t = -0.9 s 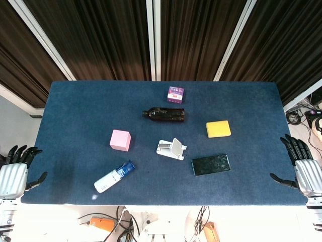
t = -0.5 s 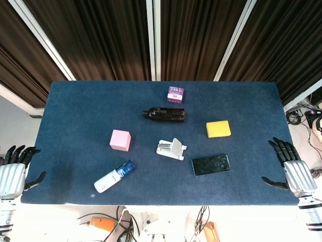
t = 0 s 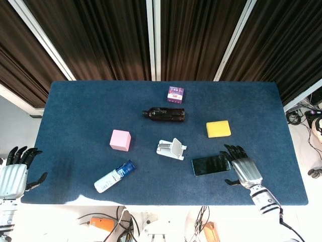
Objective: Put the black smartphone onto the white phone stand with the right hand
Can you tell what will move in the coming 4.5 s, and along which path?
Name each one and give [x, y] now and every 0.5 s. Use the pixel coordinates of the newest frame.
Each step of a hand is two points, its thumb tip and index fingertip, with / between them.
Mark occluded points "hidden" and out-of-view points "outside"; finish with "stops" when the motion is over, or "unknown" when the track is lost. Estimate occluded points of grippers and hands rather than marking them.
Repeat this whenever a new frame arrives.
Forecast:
black smartphone: [211, 165] [211, 165] [212, 164] [212, 162] [207, 157] [196, 151] [182, 145] [177, 143] stops
right hand: [225, 180]/[220, 152] [205, 178]/[198, 154] [203, 175]/[198, 154] [203, 172]/[199, 152] [200, 167]/[196, 147] [189, 161]/[189, 138] [175, 153]/[177, 131] [170, 150]/[173, 129] stops

